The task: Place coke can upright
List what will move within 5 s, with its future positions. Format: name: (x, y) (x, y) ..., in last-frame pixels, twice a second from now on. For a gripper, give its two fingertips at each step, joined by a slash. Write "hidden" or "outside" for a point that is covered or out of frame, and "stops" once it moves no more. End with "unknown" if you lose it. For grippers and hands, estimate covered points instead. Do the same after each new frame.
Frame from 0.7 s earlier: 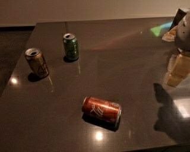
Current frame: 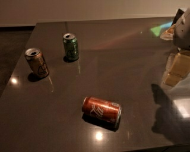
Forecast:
red coke can: (102, 110) (102, 110) (102, 110) (102, 110) (102, 110) (102, 110) (102, 110) (102, 108) (102, 102) (103, 93) (105, 81)
robot gripper: (165, 88)/(161, 37) (149, 96)/(144, 42) (133, 105)/(126, 47) (118, 116)/(113, 60) (108, 122)/(103, 68) (100, 127)/(98, 76) (98, 128)/(99, 80) (97, 123)/(100, 90) (98, 114)/(101, 94) (99, 104)/(103, 85) (101, 90)/(104, 72)

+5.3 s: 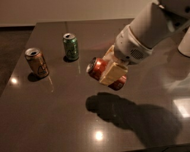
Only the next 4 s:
red coke can: (107, 74) (107, 73) (108, 74) (109, 76) (108, 77) (109, 78) (108, 80) (108, 82) (107, 83)
robot gripper: (101, 82)/(104, 65) (102, 81)/(104, 63) (104, 83)/(106, 64) (105, 85)/(106, 66) (104, 86)/(106, 67) (104, 87)/(107, 68) (104, 88)/(107, 70) (104, 91)/(106, 72) (104, 92)/(106, 73)

